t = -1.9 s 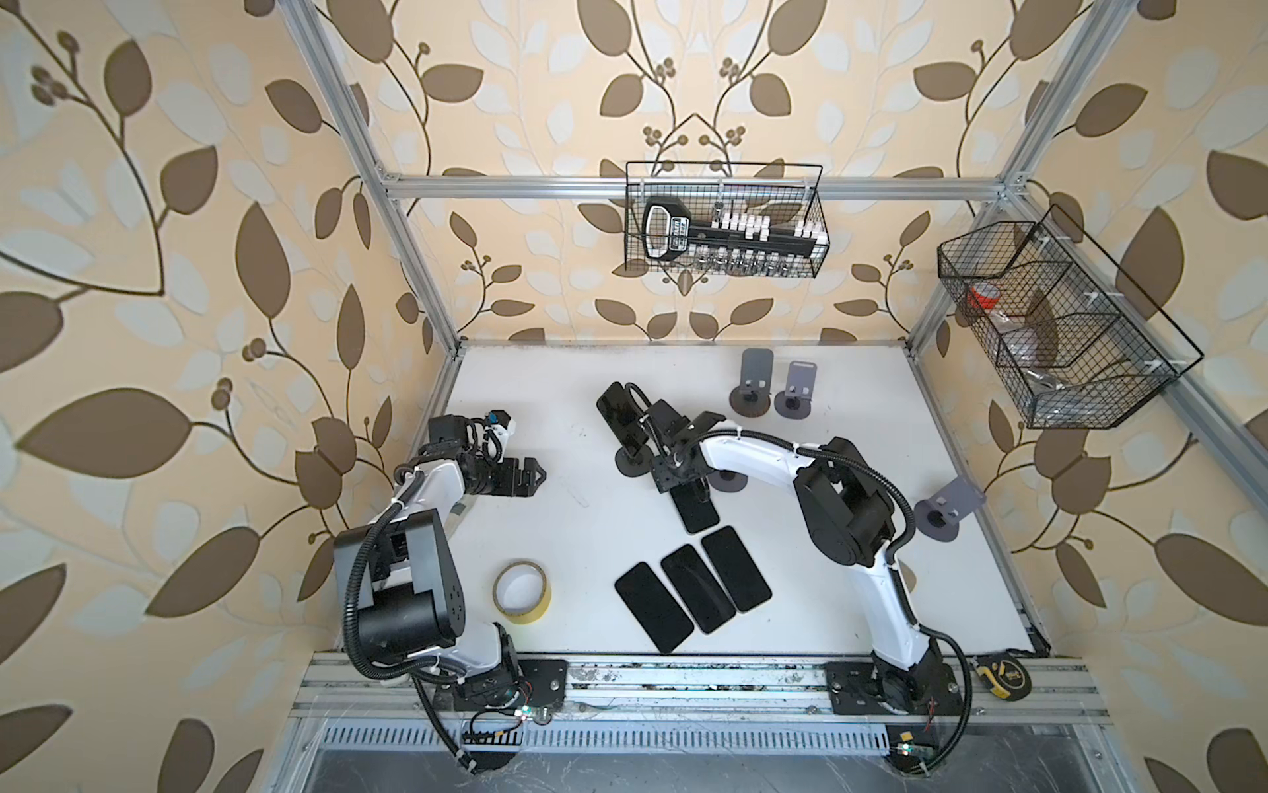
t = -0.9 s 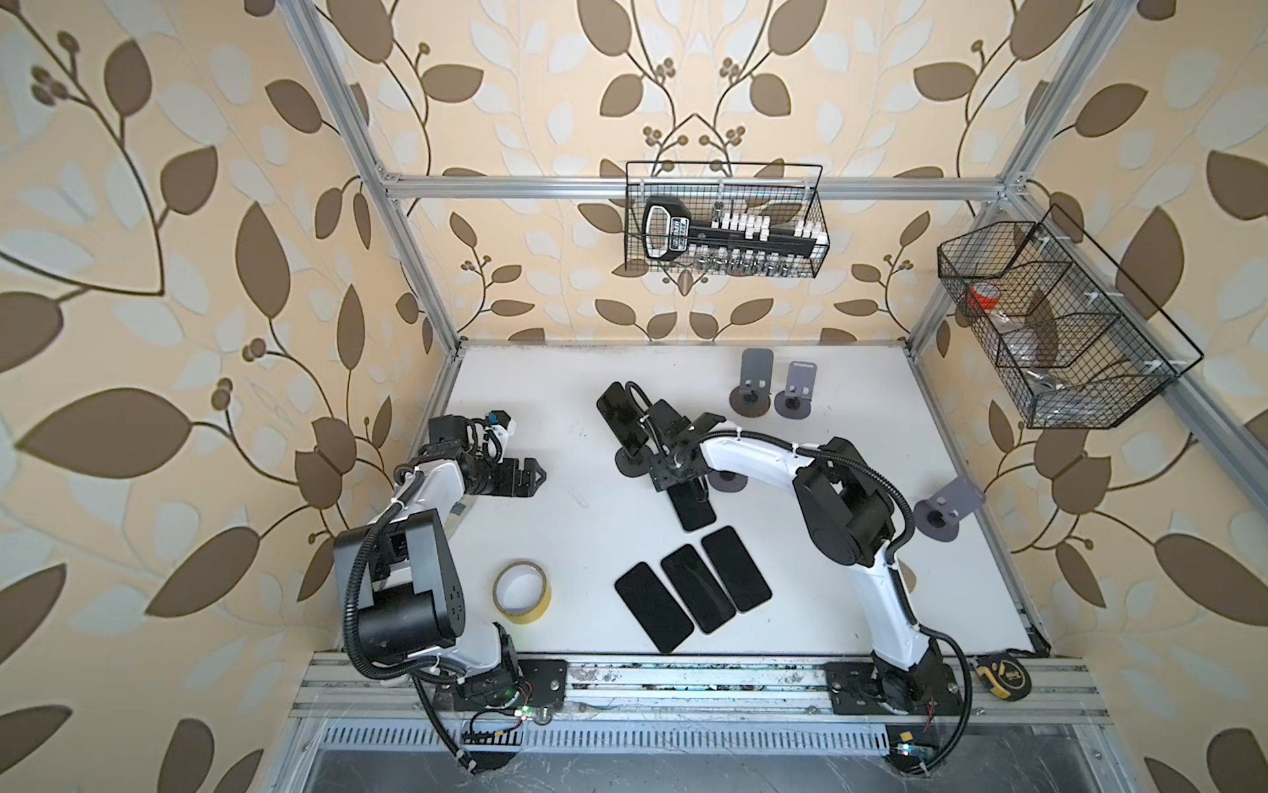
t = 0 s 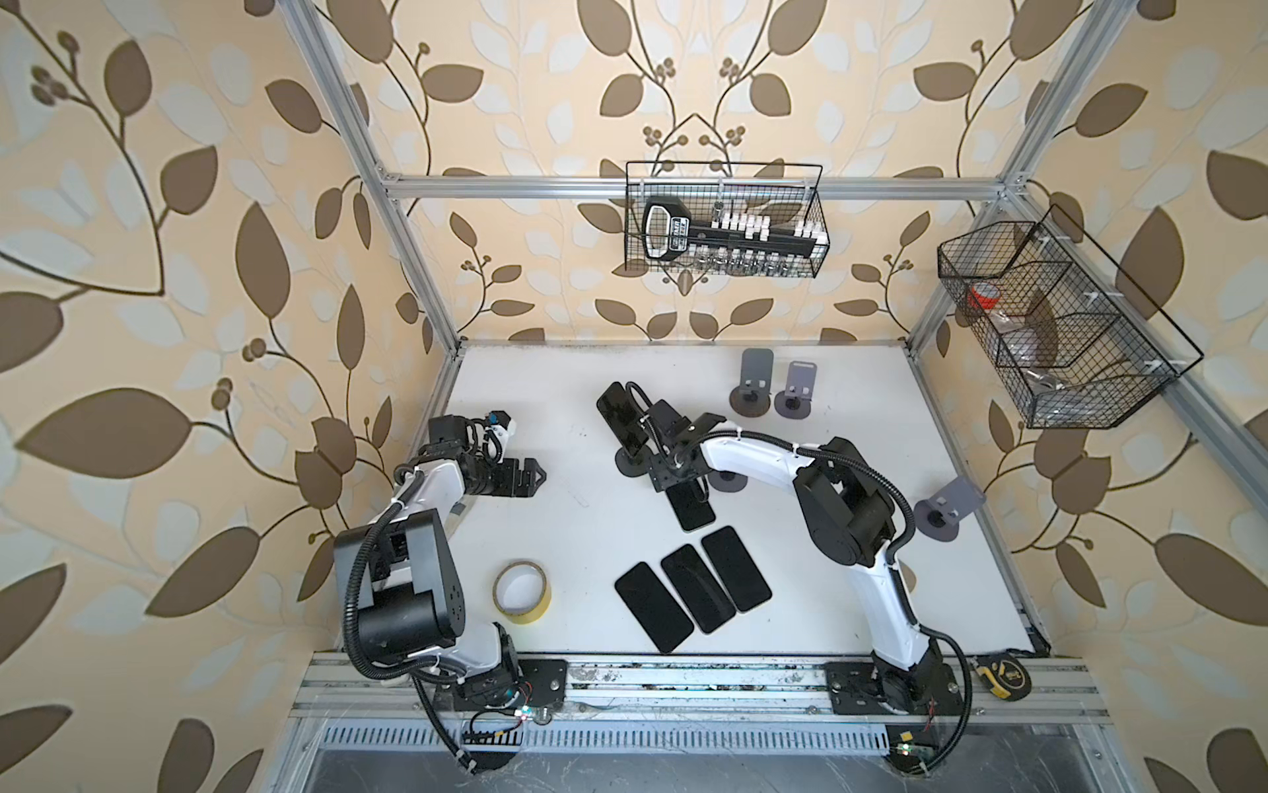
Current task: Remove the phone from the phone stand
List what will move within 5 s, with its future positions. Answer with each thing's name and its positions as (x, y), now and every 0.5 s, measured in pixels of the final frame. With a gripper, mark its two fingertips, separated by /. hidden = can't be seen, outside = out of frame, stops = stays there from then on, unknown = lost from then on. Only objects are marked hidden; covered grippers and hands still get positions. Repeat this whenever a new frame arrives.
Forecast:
right gripper: (658, 492)/(705, 474) (654, 476)/(701, 458) (693, 464)/(708, 436) (692, 456)/(685, 429) (661, 444)/(653, 422) (632, 438)/(622, 416) (598, 416)/(634, 402) stops

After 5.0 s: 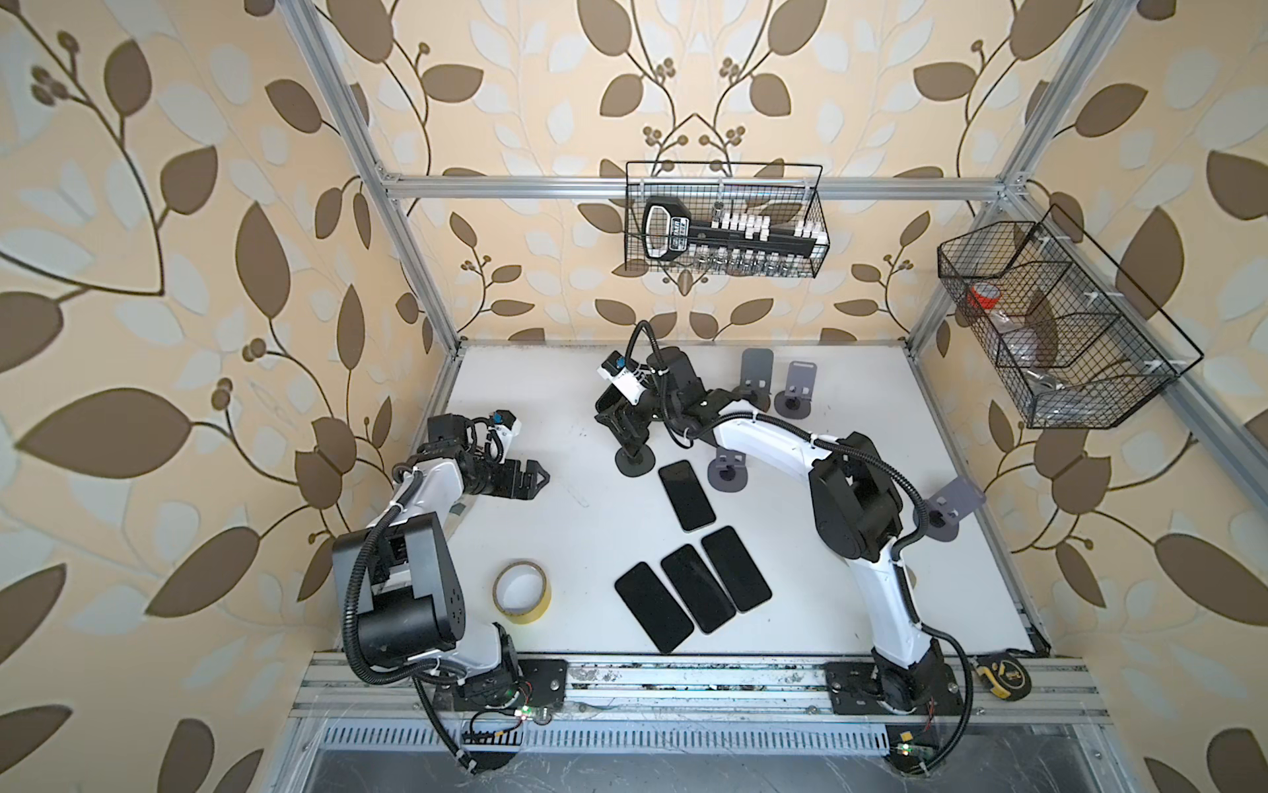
black smartphone: (622, 416) (626, 412) (625, 405) (616, 422) (604, 465) (608, 491) (616, 506) (624, 520) stops
right gripper: (596, 418)/(632, 404) (600, 412)/(636, 398) (599, 403)/(634, 389) (588, 420)/(626, 404) (575, 462)/(613, 445) (579, 486)/(617, 468) (586, 500)/(626, 484) (594, 514)/(634, 498) (599, 520)/(637, 504) stops

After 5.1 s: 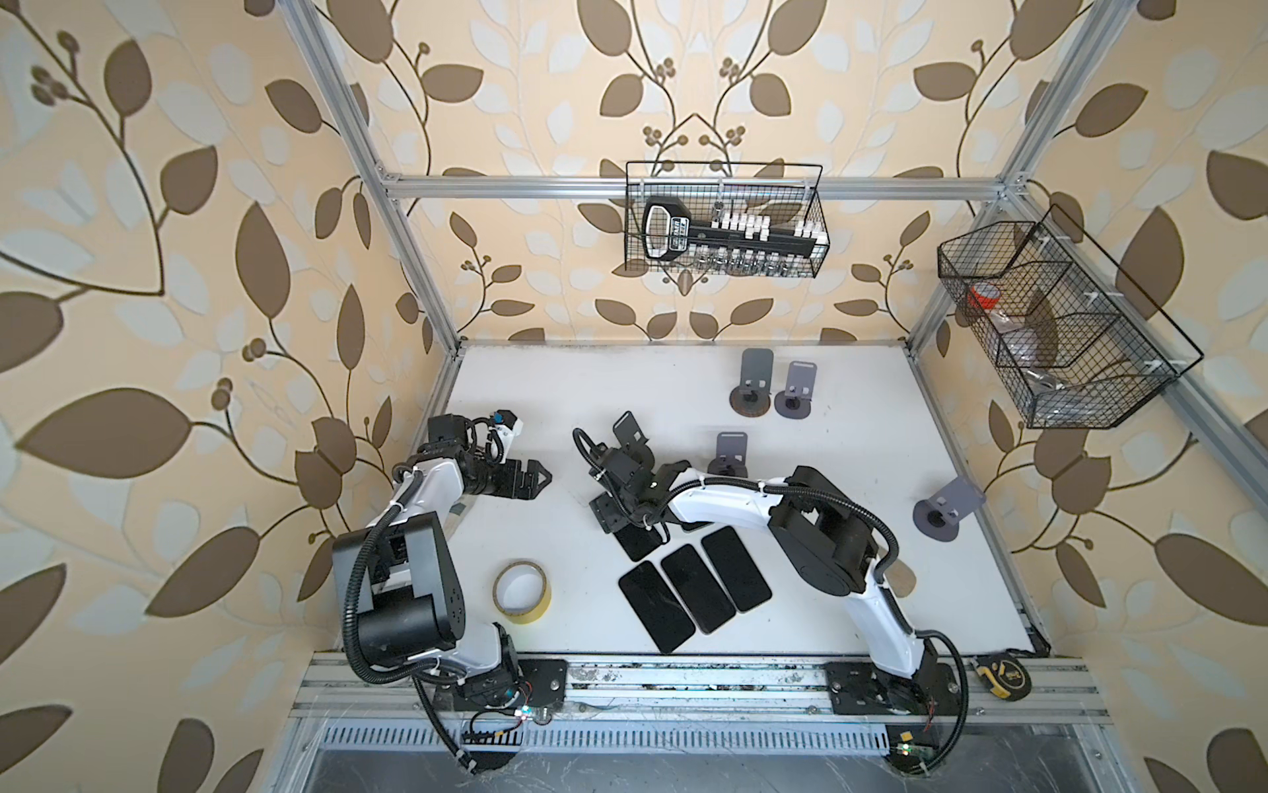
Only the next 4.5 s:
right gripper: (600, 523)/(638, 508) (598, 525)/(641, 506) (596, 525)/(642, 505) (637, 500)/(669, 478) (714, 457)/(720, 431) (836, 478)/(845, 450) (834, 494)/(844, 462) (822, 493)/(830, 460) stops

